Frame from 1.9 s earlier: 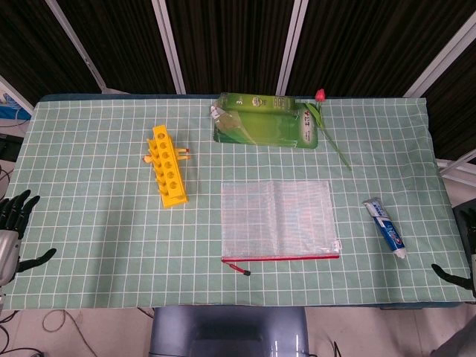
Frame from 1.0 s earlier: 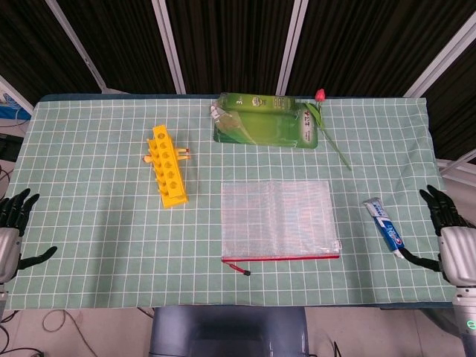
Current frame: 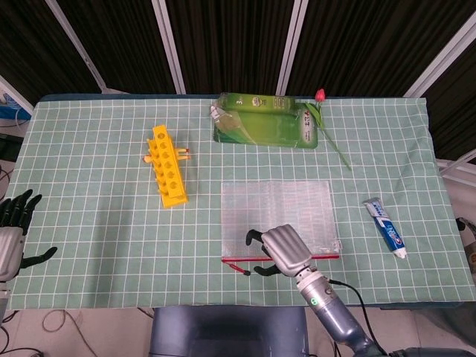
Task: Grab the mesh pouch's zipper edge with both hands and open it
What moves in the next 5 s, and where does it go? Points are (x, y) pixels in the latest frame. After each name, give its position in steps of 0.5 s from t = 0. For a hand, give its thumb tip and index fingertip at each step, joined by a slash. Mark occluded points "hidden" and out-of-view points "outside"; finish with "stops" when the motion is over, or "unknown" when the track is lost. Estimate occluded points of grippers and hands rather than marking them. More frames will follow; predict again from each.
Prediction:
mesh pouch with red zipper: (279, 220) (279, 220) (279, 220) (279, 220) (279, 220) (279, 220) (279, 220) (279, 220) (284, 215) (287, 212) (287, 211)
left hand: (57, 248)/(42, 195) (57, 248)/(42, 196) (58, 249)/(44, 196) (58, 249)/(43, 196) (58, 249)/(43, 196) (58, 249)/(43, 196) (58, 249)/(43, 196) (60, 247)/(46, 194) (92, 231)/(88, 177) (157, 216)/(169, 178) (204, 218)/(219, 193)
right hand: (254, 268)/(248, 245) (239, 269)/(237, 256) (239, 274)/(237, 263) (239, 277)/(239, 266) (240, 274)/(240, 267) (242, 273)/(243, 268) (242, 272)/(243, 268) (243, 257)/(244, 252) (250, 231)/(250, 226) (251, 221)/(252, 217) (250, 221)/(250, 215)

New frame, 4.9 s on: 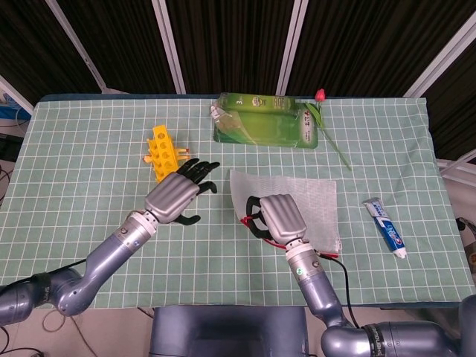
mesh pouch with red zipper: (287, 211) (288, 211) (289, 211) (289, 211) (289, 211) (290, 211) (290, 211) (290, 210) (290, 209) (287, 206) (283, 199)
left hand: (200, 217)/(216, 192) (218, 220)/(231, 200) (234, 221)/(242, 208) (242, 221)/(246, 214) (244, 219)/(248, 214) (247, 218)/(250, 214) (248, 217)/(251, 214) (250, 211)/(252, 208) (251, 204)/(254, 201) (254, 198)/(256, 195) (250, 185)/(252, 182)
right hand: (249, 221)/(249, 216) (252, 219)/(253, 214) (256, 217)/(257, 213) (260, 216)/(260, 213) (262, 216)/(263, 213) (263, 217)/(263, 213) (264, 217)/(264, 213) (270, 218)/(270, 214) (276, 220)/(276, 215) (280, 220)/(281, 215) (296, 212)/(297, 208)

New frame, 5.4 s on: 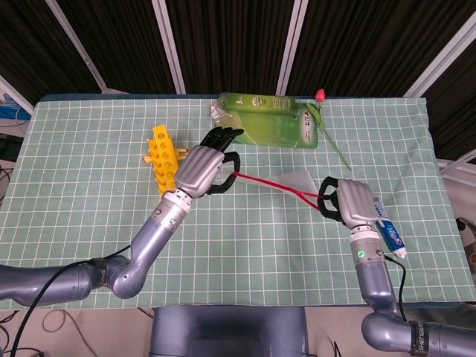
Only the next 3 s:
mesh pouch with red zipper: (284, 187) (286, 181) (281, 178) (282, 187) (282, 210) (277, 231) (277, 231)
left hand: (234, 175)/(237, 172) (221, 169)/(223, 166) (212, 164)/(214, 160) (209, 173)/(214, 153) (201, 187)/(210, 148) (159, 205)/(165, 159) (112, 224)/(114, 171)
right hand: (320, 199)/(321, 196) (350, 191)/(351, 187) (369, 186)/(371, 182) (374, 188)/(380, 180) (373, 196)/(390, 170) (388, 217)/(413, 166) (409, 237)/(434, 181)

